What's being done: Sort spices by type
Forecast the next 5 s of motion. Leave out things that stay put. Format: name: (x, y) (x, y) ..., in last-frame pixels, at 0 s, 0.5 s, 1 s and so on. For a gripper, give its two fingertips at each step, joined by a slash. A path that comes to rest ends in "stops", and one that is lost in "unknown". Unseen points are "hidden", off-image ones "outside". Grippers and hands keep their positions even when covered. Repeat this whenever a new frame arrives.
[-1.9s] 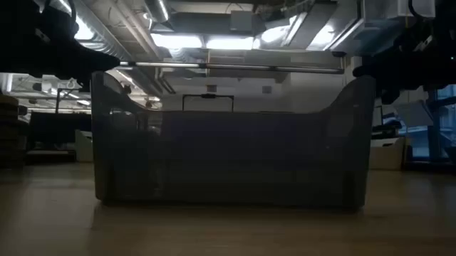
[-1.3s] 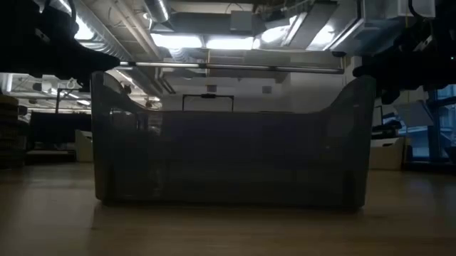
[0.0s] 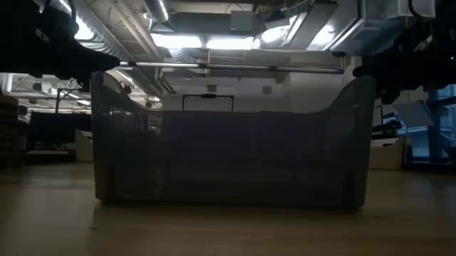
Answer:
robot's left gripper: (118, 63)/(118, 63) (118, 64)/(118, 63) (118, 63)/(118, 63) (118, 41)/(118, 41) (117, 23)/(117, 23) (109, 2)/(109, 2) (108, 0)/(108, 0) stops
robot's right gripper: (355, 70)/(354, 72) (355, 70)/(354, 72) (355, 70)/(354, 71) (351, 63)/(351, 64) (346, 69)/(346, 70) (336, 56)/(337, 57) (297, 51)/(298, 52) (273, 58)/(273, 58) (257, 60)/(258, 60) (239, 65)/(239, 65) (232, 92)/(233, 92)

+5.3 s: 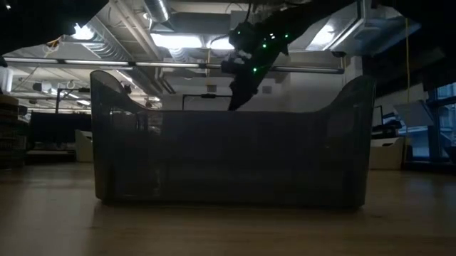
robot's right gripper: (230, 109)/(232, 108) (229, 115)/(234, 112) (225, 123)/(230, 119) (227, 130)/(232, 125) (224, 130)/(229, 124) (225, 120)/(230, 115) (224, 120)/(230, 119) (226, 132)/(230, 131) (227, 132)/(229, 131) (239, 108)/(240, 109) (264, 71)/(265, 74)

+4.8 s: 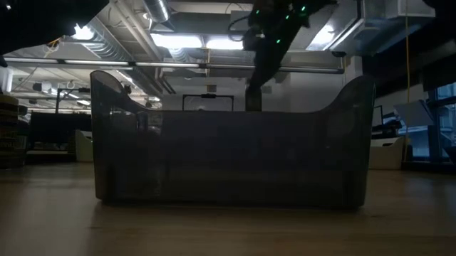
small dark spice jar: (254, 99) (284, 82) (318, 103) hidden hidden hidden hidden hidden hidden hidden hidden
robot's right gripper: (252, 83)/(254, 85) (283, 68)/(286, 70) (314, 86)/(321, 86) (324, 107)/(334, 105) (325, 120)/(337, 119) (326, 128)/(338, 127) (328, 134)/(340, 132) (325, 133)/(341, 130) (312, 106)/(329, 105) (282, 83)/(295, 89) (267, 73)/(280, 80)

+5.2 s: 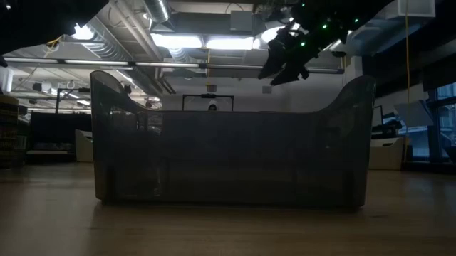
spice canister with yellow lid: hidden hidden hidden hidden hidden hidden hidden hidden (242, 97) (240, 85) (250, 59)
robot's right gripper: (259, 74)/(272, 81) (241, 88)/(254, 93) (234, 101)/(247, 104) (235, 113)/(248, 115) (234, 127)/(248, 128) (233, 131)/(247, 131) (235, 132)/(244, 132) (237, 118)/(246, 118) (236, 85)/(244, 87) (230, 63)/(235, 69) (235, 28)/(236, 45)

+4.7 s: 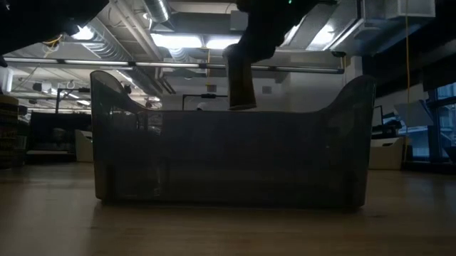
spice canister with yellow lid: (239, 77) (257, 48) (274, 38) (269, 81) (267, 112) (258, 129) (258, 131) (260, 131) (257, 132) stops
robot's left gripper: outside (110, 4)/(110, 3) (110, 3)/(110, 3) (111, 5)/(111, 5) (112, 7)/(112, 7) stops
robot's right gripper: (230, 53)/(233, 62) (242, 9)/(242, 33) outside/(253, 25) (246, 53)/(252, 67) (244, 78)/(252, 86) (237, 103)/(250, 108) (241, 109)/(253, 114) (249, 99)/(259, 109) (242, 90)/(259, 106) (248, 29)/(258, 65) (269, 7)/(274, 42)

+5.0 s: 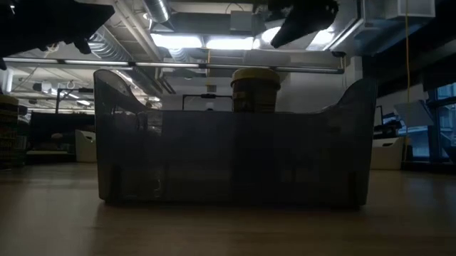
spice canister with yellow lid: (6, 132) (6, 132) (6, 132) (6, 132) (6, 132) (6, 132) (6, 132) (6, 132) (6, 132) (12, 124) (49, 88)
robot's left gripper: (114, 10)/(114, 10) (126, 23)/(121, 12) (153, 29)/(151, 16) (125, 22)/(119, 7) (74, 55)/(67, 45) (43, 67)/(43, 60) (12, 89)/(9, 86) outside outside (7, 121)/outside (56, 76)/(51, 63)
robot's right gripper: (269, 7)/(274, 42) (302, 45)/(304, 57) (311, 61)/(316, 65) (293, 59)/(298, 65) (275, 32)/(281, 44) (279, 39)/(284, 49) stops

